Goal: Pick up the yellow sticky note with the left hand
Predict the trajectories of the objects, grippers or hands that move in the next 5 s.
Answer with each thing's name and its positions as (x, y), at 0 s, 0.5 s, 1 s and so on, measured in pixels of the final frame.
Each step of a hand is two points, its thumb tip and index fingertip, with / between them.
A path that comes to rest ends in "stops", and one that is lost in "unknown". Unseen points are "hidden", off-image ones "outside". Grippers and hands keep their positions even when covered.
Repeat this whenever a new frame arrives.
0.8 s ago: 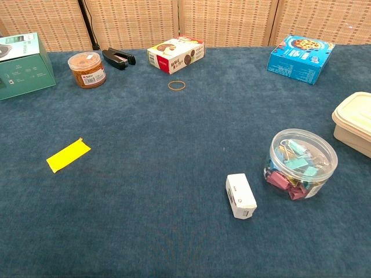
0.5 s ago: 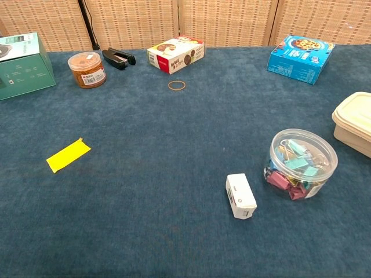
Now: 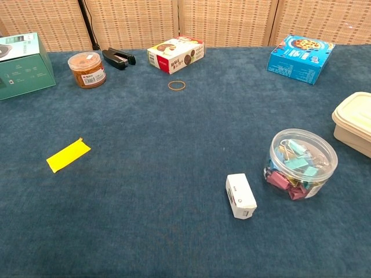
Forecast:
yellow sticky note: (68, 155) (68, 155) (68, 155) (68, 155) (69, 155) (69, 154) (69, 154) (70, 153) (71, 151) (72, 149) (86, 133)
left robot hand: outside (0, 159)/(26, 98) (29, 169)/(56, 106) (53, 175)/(81, 111) (58, 168)/(82, 114) (59, 168)/(75, 137) (60, 167)/(64, 153) (59, 163)/(61, 156) (58, 157)/(59, 154) (61, 149)/(63, 145) (86, 123)/(88, 120)

